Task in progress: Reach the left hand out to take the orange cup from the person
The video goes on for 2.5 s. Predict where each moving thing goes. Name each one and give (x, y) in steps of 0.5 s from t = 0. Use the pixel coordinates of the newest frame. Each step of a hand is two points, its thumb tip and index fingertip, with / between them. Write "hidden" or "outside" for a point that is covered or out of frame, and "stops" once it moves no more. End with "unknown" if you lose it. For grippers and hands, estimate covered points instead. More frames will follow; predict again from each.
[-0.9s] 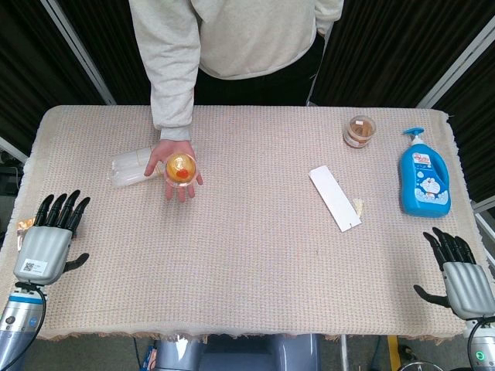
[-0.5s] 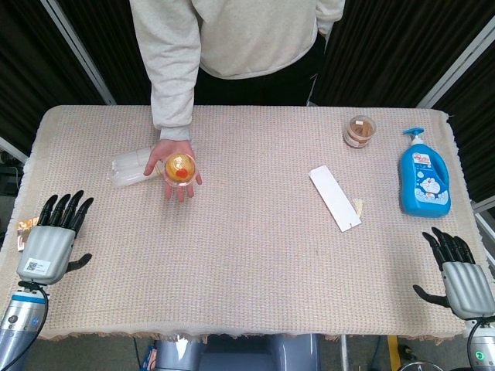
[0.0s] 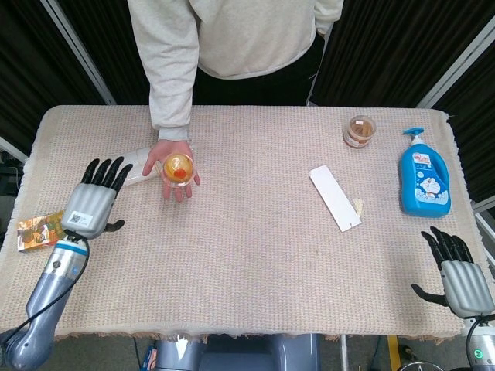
orange jelly cup: (178, 169) (176, 169) (177, 166) (184, 153) (174, 164) (135, 212)
left robot hand: (124, 222)/(131, 165) (153, 193)/(163, 144) (178, 177)/(187, 138) (184, 170)/(192, 131) (174, 181)/(181, 146) (135, 228)/(143, 196)

